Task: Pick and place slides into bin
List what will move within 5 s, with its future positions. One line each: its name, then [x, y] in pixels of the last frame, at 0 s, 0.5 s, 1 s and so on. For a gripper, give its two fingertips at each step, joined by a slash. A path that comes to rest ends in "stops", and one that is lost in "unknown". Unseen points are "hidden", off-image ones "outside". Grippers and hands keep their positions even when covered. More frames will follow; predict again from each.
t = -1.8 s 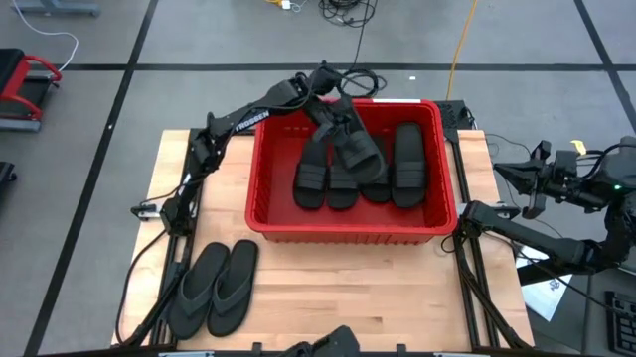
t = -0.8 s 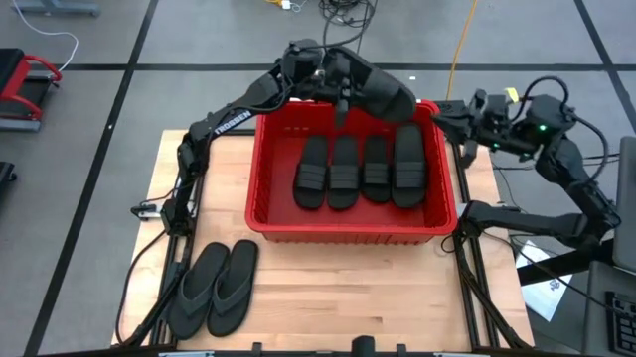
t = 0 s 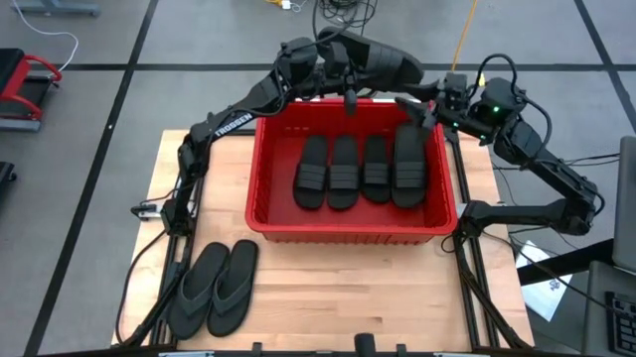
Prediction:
black slide sandal: [372, 60] [378, 60] [378, 62] [379, 64] [379, 65] [377, 64] [373, 59] [365, 54] [361, 51] [358, 50] [360, 43]
robot's left gripper: [379, 72]/[379, 72] [387, 83]/[387, 83] [387, 92]/[387, 92] [385, 97]/[385, 97] [385, 99]/[385, 99] [384, 100]/[384, 100] [382, 98]/[382, 98] [367, 85]/[367, 85] [365, 79]/[365, 79] [361, 67]/[361, 67] [365, 66]/[365, 66]
robot's right gripper: [398, 97]/[404, 87] [402, 85]/[409, 77] [401, 87]/[406, 77] [399, 87]/[404, 79] [397, 89]/[405, 77] [396, 87]/[404, 74] [389, 88]/[393, 77] [401, 86]/[406, 74] [391, 93]/[395, 80] [396, 93]/[400, 81] [378, 92]/[385, 77]

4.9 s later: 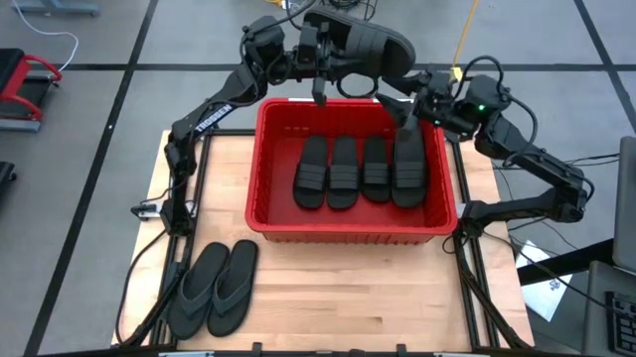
black slide sandal: [360, 42] [361, 47] [363, 53] [365, 59] [381, 54] [398, 49] [449, 44] [510, 48] [521, 80] [492, 59] [450, 50]
robot's left gripper: [364, 63]/[364, 63] [367, 74]/[367, 74] [373, 83]/[373, 83] [373, 90]/[373, 90] [369, 81]/[369, 85] [357, 72]/[354, 83] [316, 109]/[316, 110] [315, 112]/[315, 112] [317, 110]/[317, 110] [330, 111]/[330, 111] [321, 101]/[321, 101]
robot's right gripper: [380, 91]/[386, 77] [377, 96]/[388, 79] [375, 88]/[387, 74] [376, 84]/[377, 82] [391, 83]/[391, 83] [413, 72]/[413, 71] [461, 66]/[461, 66] [520, 69]/[520, 69] [527, 103]/[527, 103] [540, 85]/[540, 85] [469, 76]/[469, 76]

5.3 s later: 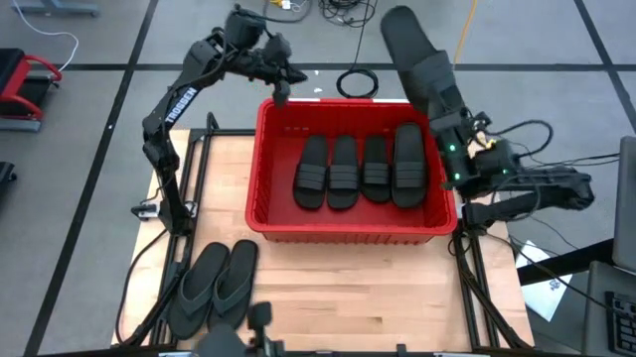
black slide sandal: [419, 67] [401, 105] [379, 129] [369, 136] [377, 134] [386, 133] [393, 132] [398, 132] [403, 133] [400, 132] [391, 129]
robot's left gripper: [305, 79]/[305, 79] [286, 50]/[287, 51] [281, 39]/[281, 40] [269, 32]/[270, 33] [265, 28]/[265, 28] [267, 33]/[267, 34] [294, 90]/[293, 91] [353, 128]/[346, 138] [377, 137]/[372, 143] [359, 133]/[357, 141] [372, 139]/[370, 148]
robot's right gripper: [436, 87]/[436, 87] [412, 119]/[412, 119] [387, 138]/[387, 138] [373, 143]/[373, 143] [386, 142]/[386, 142] [394, 141]/[394, 141] [395, 151]/[395, 151] [402, 154]/[402, 154] [412, 148]/[412, 148] [412, 148]/[412, 148] [402, 146]/[402, 146]

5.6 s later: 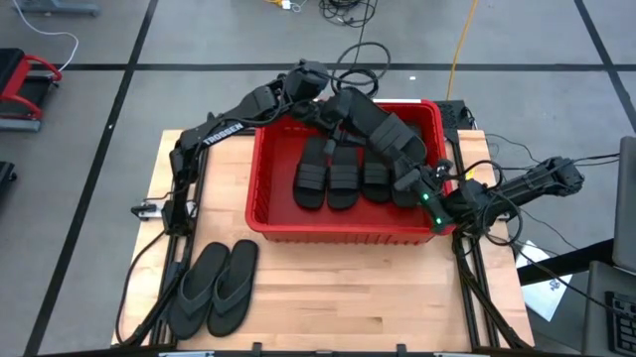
black slide sandal: [382, 127] [372, 125] [365, 125] [341, 110] [343, 119] [345, 128] [346, 137] [344, 142] [341, 145] [342, 142] [347, 134]
robot's left gripper: [367, 136]/[365, 144] [367, 140]/[364, 148] [359, 145]/[359, 145] [333, 123]/[333, 124] [335, 142]/[335, 142] [342, 150]/[342, 150] [339, 139]/[339, 139] [342, 151]/[342, 151] [341, 156]/[341, 156] [342, 146]/[341, 147] [339, 124]/[332, 129]
robot's right gripper: [395, 146]/[395, 146] [386, 143]/[386, 143] [380, 148]/[380, 147] [395, 155]/[403, 147] [402, 132]/[414, 120] [378, 139]/[387, 126] [372, 149]/[379, 136] [361, 145]/[368, 133] [351, 144]/[356, 135] [358, 140]/[358, 140] [368, 140]/[368, 140]

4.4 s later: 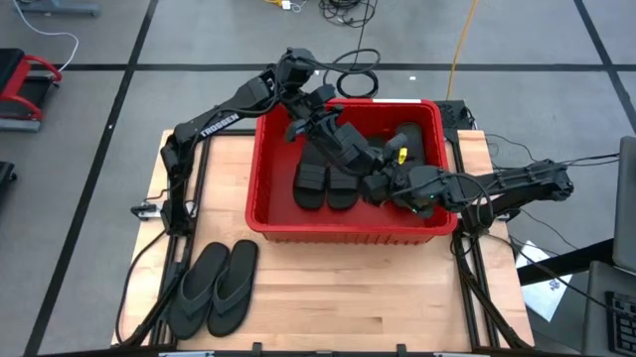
black slide sandal: [342, 144] [344, 136] [362, 129] [368, 144] [375, 159] [376, 169] stops
robot's left gripper: [342, 152]/[342, 153] [340, 129]/[333, 133] [319, 95]/[313, 101] [288, 80]/[288, 81] [284, 82]/[283, 84] [284, 81]/[284, 82] [281, 76]/[280, 78] stops
robot's right gripper: [356, 140]/[356, 140] [365, 140]/[365, 140] [384, 137]/[384, 137] [385, 148]/[385, 148] [391, 159]/[391, 159] [388, 170]/[389, 169] [386, 181]/[386, 181] [380, 189]/[380, 189] [372, 191]/[372, 191] [373, 192]/[373, 192] [370, 197]/[374, 193]

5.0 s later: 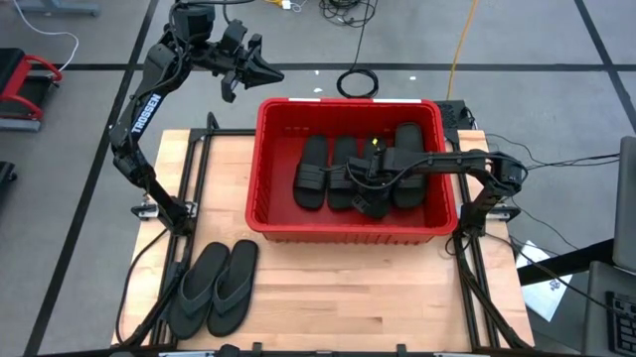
robot's left gripper: [281, 77]/[280, 79] [281, 77]/[280, 79] [281, 77]/[280, 79] [281, 77]/[280, 79] [257, 110]/[257, 110] [268, 109]/[268, 109] [238, 105]/[238, 105] [227, 121]/[227, 121] [237, 152]/[237, 152] [239, 178]/[239, 178] [228, 185]/[228, 185]
robot's right gripper: [370, 197]/[374, 193] [370, 196]/[377, 188] [375, 179]/[382, 171] [356, 162]/[360, 157] [375, 147]/[375, 147] [391, 156]/[391, 156] [425, 169]/[425, 169] [444, 187]/[444, 187] [454, 181]/[454, 181] [454, 175]/[454, 175] [454, 175]/[454, 175]

